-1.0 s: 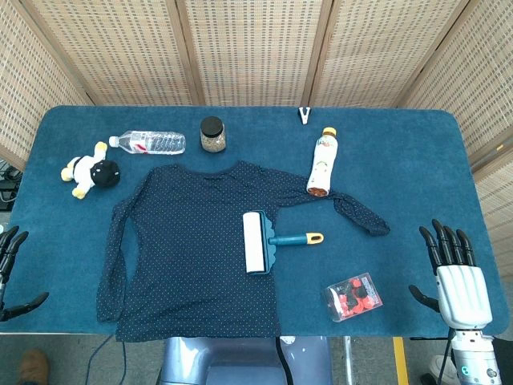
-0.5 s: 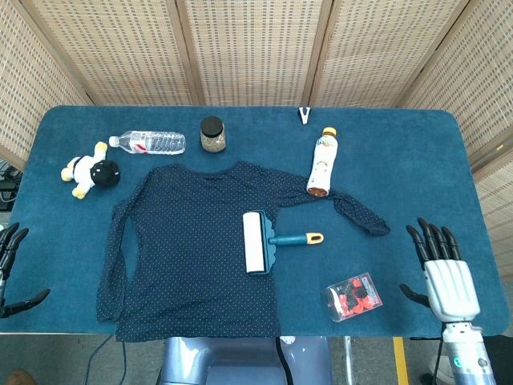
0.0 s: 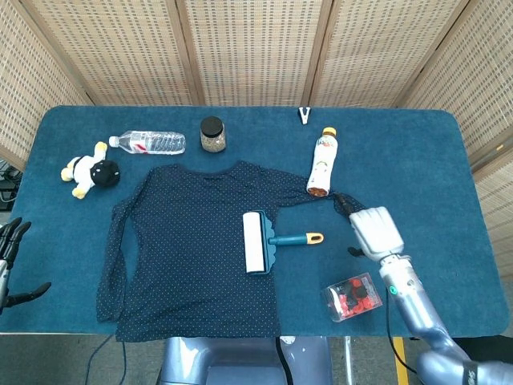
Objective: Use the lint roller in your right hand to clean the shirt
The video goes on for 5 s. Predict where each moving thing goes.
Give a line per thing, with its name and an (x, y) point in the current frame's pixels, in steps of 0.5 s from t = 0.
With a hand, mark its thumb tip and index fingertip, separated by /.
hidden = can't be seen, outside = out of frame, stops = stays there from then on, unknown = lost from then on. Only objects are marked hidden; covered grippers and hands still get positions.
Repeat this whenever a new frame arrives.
teal and white lint roller: (271, 241) (271, 241) (271, 241) (271, 241) (269, 239) (259, 232) (227, 240) (236, 240) (263, 225) (247, 232) (225, 244)
left robot hand: (51, 283)/(31, 223) (50, 279)/(31, 218) (50, 278)/(30, 218) (47, 278)/(26, 217) (48, 277)/(26, 217) (50, 277)/(29, 216) (47, 274)/(26, 214) (44, 272)/(23, 212) stops
right robot hand: (348, 249)/(337, 197) (300, 257)/(286, 212) (291, 254)/(283, 222) (287, 246)/(279, 230) (285, 244)/(278, 230) (274, 233)/(267, 221) (233, 242)/(226, 229) (239, 242)/(233, 230) (266, 229)/(259, 217) (249, 237)/(242, 226) (225, 249)/(218, 237)

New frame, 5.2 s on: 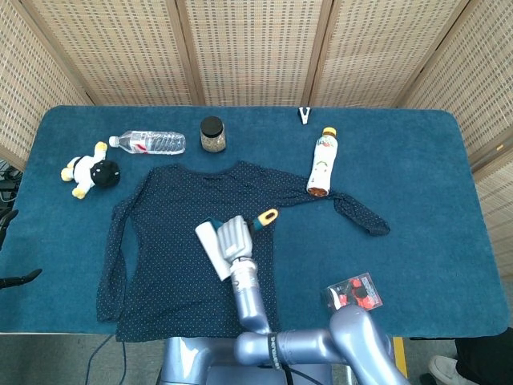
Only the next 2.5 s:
teal and white lint roller: (228, 242) (265, 223) (245, 233) (229, 243) (241, 240) (242, 240)
left robot hand: (42, 269)/(18, 210) (46, 270)/(25, 211) (48, 270)/(26, 212) (46, 270)/(23, 212) (48, 273)/(26, 214) (50, 278)/(31, 217)
right robot hand: (228, 247)/(220, 236) (264, 229)/(257, 218) (245, 240)/(238, 229) (231, 248)/(223, 228) (266, 236)/(257, 198) (300, 227)/(290, 183)

